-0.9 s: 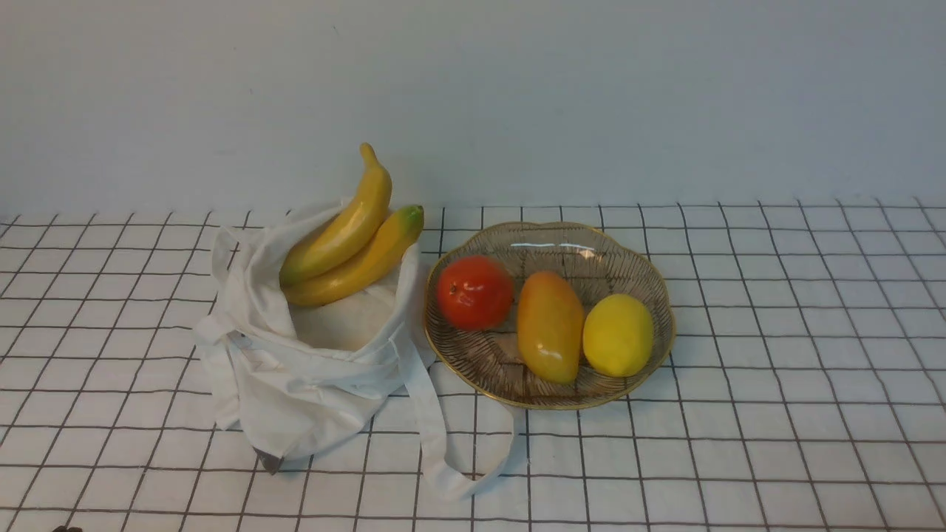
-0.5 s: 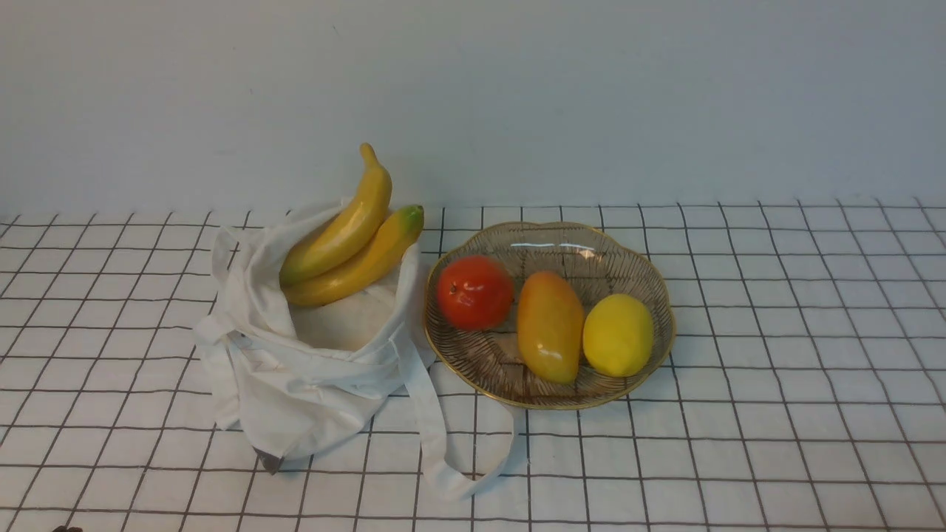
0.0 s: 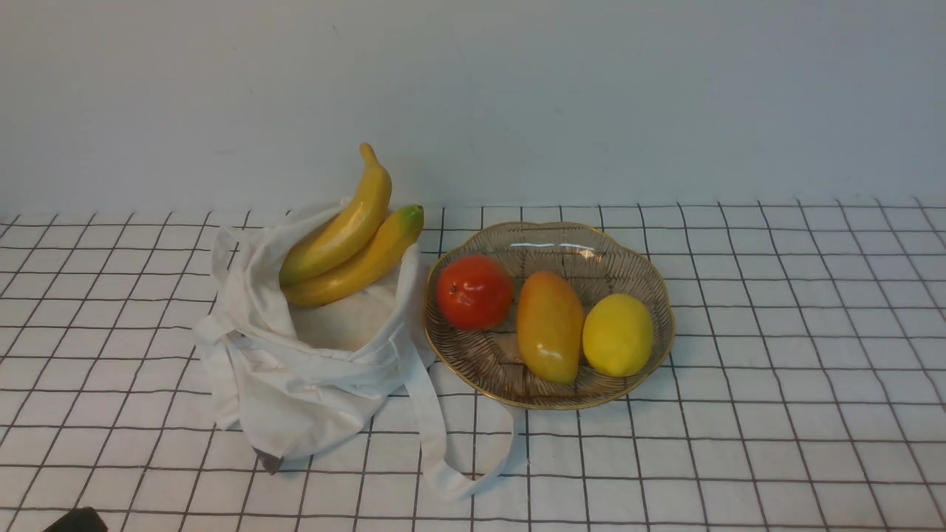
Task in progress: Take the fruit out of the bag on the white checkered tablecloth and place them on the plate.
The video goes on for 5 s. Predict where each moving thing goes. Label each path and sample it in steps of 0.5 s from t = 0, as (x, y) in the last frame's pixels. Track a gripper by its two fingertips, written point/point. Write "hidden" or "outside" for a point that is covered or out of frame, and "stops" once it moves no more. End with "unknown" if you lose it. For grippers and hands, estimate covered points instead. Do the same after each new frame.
green-tipped banana: (359, 266) (359, 266) (359, 266) (359, 266) (359, 266) (370, 254) (387, 235) (404, 216) (480, 185) (548, 190) (522, 263)
yellow banana: (344, 226) (344, 226) (344, 226) (344, 226) (344, 226) (348, 240) (354, 263) (360, 286) (358, 296) stops
robot's left gripper: (88, 526)/(88, 526) outside (27, 344)/(27, 344) (240, 278)/(240, 278) (388, 209)/(403, 217) (399, 188)/(441, 211) (408, 208)/(428, 222) (406, 130)/(431, 142) (477, 96)/(504, 99) (522, 90)/(546, 79) (522, 138)/(553, 125)

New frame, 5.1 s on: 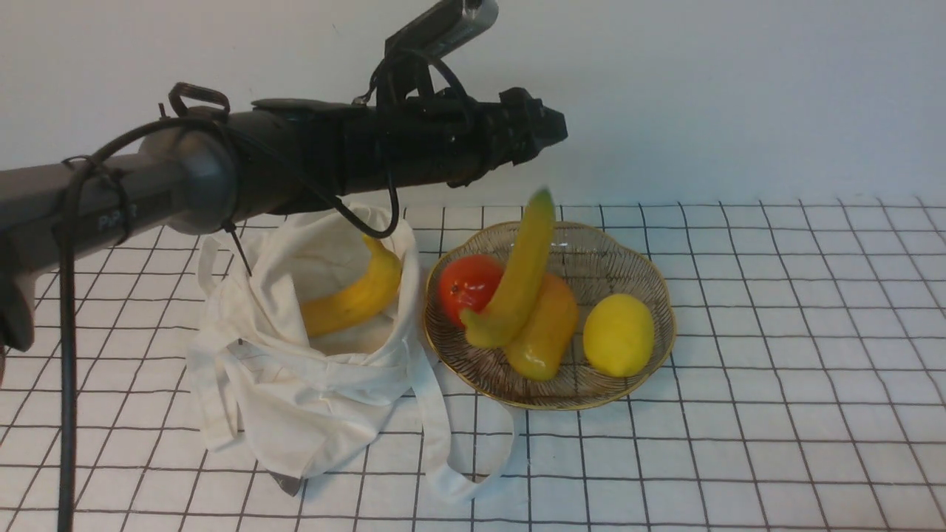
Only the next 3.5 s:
green-tipped banana: (516, 278) (491, 324) stops
robot's left gripper: (518, 142)/(561, 125) (513, 116)/(566, 123) (397, 136)/(397, 136) (204, 285)/(204, 285) (71, 362)/(71, 362) outside outside outside

